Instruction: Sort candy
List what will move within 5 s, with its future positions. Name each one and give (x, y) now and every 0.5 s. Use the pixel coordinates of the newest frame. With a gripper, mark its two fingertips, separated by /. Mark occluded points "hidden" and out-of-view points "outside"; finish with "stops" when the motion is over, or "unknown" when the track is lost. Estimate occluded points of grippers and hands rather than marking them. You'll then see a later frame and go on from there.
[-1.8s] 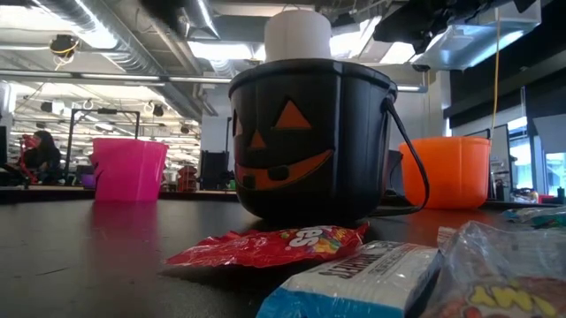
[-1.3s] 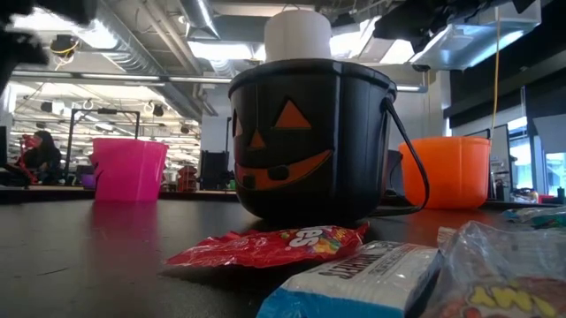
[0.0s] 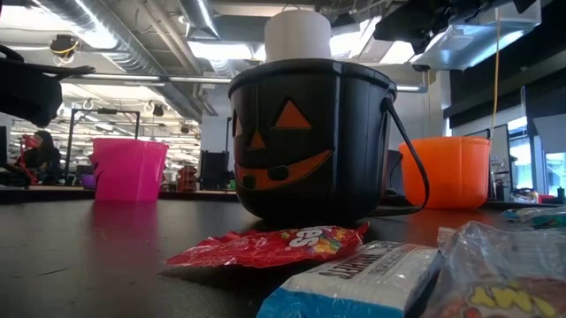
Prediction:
small red and white candy: hidden hidden (156, 71) (145, 69) (142, 102) hidden hidden hidden hidden hidden hidden
left gripper: outside outside (149, 70)/(153, 67) (141, 69)/(145, 67) (137, 100)/(141, 99) (132, 116)/(141, 115) (157, 78)/(167, 71) outside outside outside outside

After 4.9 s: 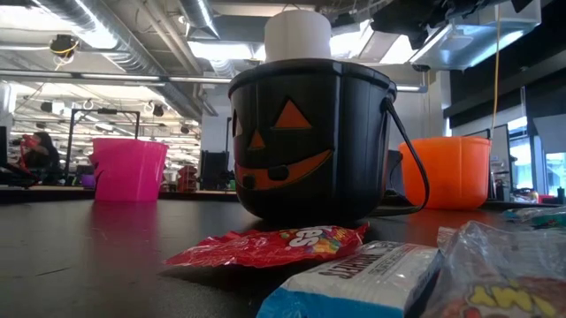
red candy packet: hidden hidden hidden hidden (213, 12) (273, 4) (282, 15) (289, 31) (299, 48) (301, 41) (303, 40)
left gripper: outside outside outside outside (210, 11)/(215, 5) outside outside (290, 28)/(292, 23) (297, 48)/(299, 43) (299, 40)/(302, 36) (303, 40)/(305, 37)
right gripper: (370, 27)/(372, 19) (370, 27)/(372, 18) (369, 24)/(372, 15) (366, 23)/(369, 14) (363, 26)/(365, 17) (332, 26)/(337, 19) (325, 13)/(330, 7) (317, 11)/(322, 6) (314, 34)/(310, 23) (311, 31)/(308, 19) (310, 28)/(308, 17)

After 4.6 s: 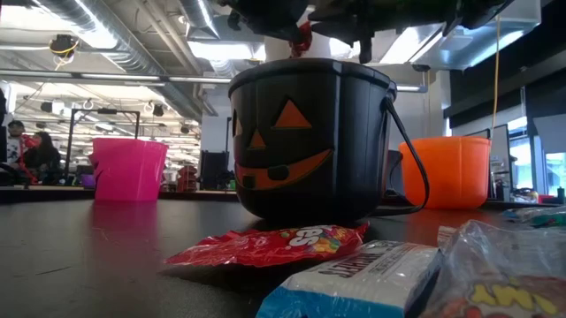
left gripper: (299, 40)/(302, 36) (304, 41)/(306, 37) (305, 41)/(307, 38) (307, 41)/(308, 38) (306, 47)/(308, 43) (302, 58)/(306, 54) (306, 64)/(313, 57) (317, 60)/(325, 49) (303, 55)/(310, 42) (298, 57)/(305, 44) (298, 57)/(305, 45)
right gripper: (310, 29)/(308, 17) (310, 28)/(308, 17) (310, 27)/(308, 19) (310, 26)/(309, 21) (322, 40)/(323, 37) (355, 66)/(358, 63) (367, 127)/(372, 125) (354, 184)/(364, 184) (350, 193)/(364, 193) (348, 198)/(364, 198) (348, 199)/(364, 199)

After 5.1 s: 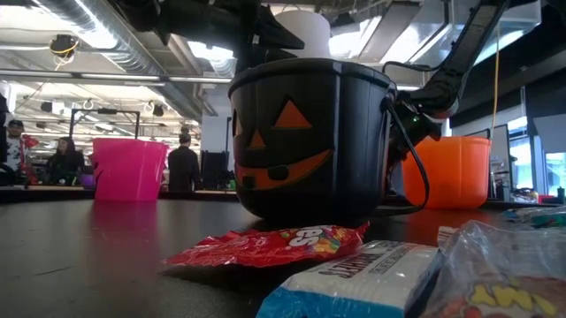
left gripper: (298, 57)/(305, 45) (298, 57)/(305, 45) (298, 57)/(305, 45) (300, 57)/(307, 43) (299, 57)/(307, 44) (299, 58)/(306, 45) (299, 58)/(306, 45) (299, 58)/(306, 45) (299, 57)/(307, 44) (301, 54)/(308, 40) (299, 48)/(306, 31)
right gripper: (348, 199)/(364, 199) (349, 199)/(363, 199) (350, 200)/(361, 200) (352, 201)/(359, 201) (351, 197)/(358, 197) (349, 194)/(358, 194) (347, 191)/(355, 191) (347, 192)/(352, 192) (355, 164)/(360, 164) (387, 121)/(391, 121) (420, 106)/(428, 105)

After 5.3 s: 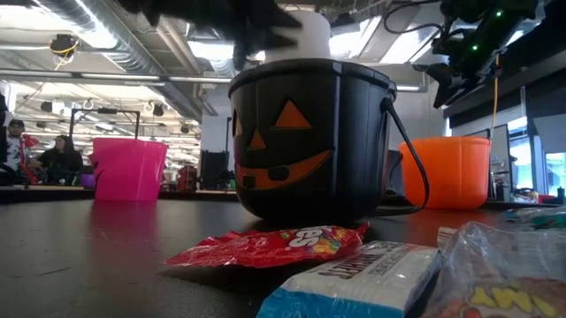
left gripper: (297, 43)/(302, 26) outside outside outside outside outside outside outside outside outside (28, 178)/(42, 173)

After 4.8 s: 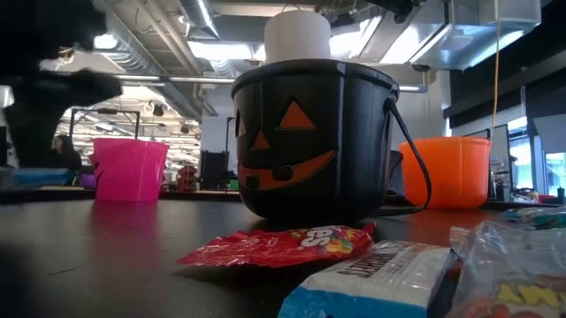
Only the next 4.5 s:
blue and white candy bar: (34, 178) (170, 91) (307, 3) (330, 23) hidden hidden hidden hidden hidden hidden
left gripper: (28, 178)/(42, 173) outside outside (341, 28)/(354, 8) (315, 36)/(321, 14) outside outside outside outside outside

